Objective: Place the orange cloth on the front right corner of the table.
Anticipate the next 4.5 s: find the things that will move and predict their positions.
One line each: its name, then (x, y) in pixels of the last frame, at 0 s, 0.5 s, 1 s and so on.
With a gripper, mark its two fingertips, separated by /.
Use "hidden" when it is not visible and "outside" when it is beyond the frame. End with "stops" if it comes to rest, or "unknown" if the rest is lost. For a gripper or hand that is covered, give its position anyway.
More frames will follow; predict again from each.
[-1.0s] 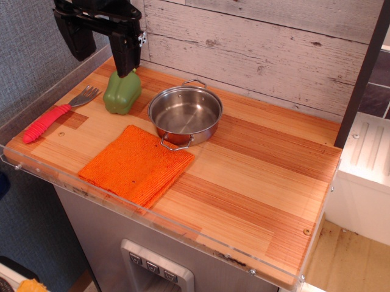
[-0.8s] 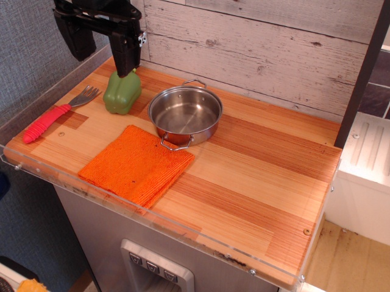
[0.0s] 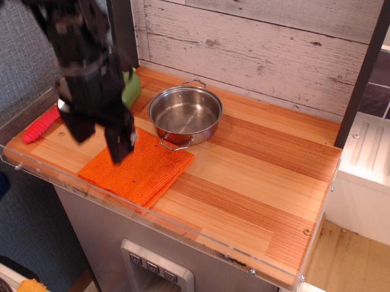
orange cloth: (137, 167) (137, 167) (137, 167) (145, 171) (185, 187) (252, 196) (272, 203) stops
black robot gripper: (83, 141)/(118, 161) (100, 154)/(133, 175) (119, 154)/(152, 173) (127, 164)/(161, 181) (166, 181)/(207, 197) (232, 185)/(278, 202) (252, 187)/(300, 206) (256, 113)/(311, 127) (190, 95)/(236, 113) (162, 98)/(207, 116)

